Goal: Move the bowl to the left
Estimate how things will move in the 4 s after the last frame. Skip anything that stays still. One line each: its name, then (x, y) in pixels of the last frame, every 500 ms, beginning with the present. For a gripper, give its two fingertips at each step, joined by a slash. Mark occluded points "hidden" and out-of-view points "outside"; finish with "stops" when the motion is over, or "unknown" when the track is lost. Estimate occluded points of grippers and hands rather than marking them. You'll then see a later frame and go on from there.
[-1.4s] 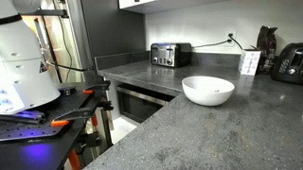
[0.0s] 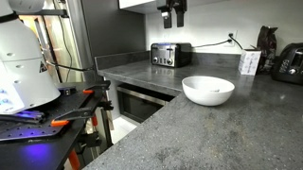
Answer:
white bowl: (208, 91) (208, 91) (208, 91) (210, 89) (213, 88) (207, 84) (192, 78) (178, 73) (177, 73)
gripper: (169, 29)/(180, 27) (173, 60)/(186, 54) (182, 84)/(194, 76) (194, 94)/(202, 87) (202, 91)/(204, 89) (205, 86)/(205, 86) (190, 74)/(190, 74) (176, 75)/(176, 75) (172, 74)/(172, 71)

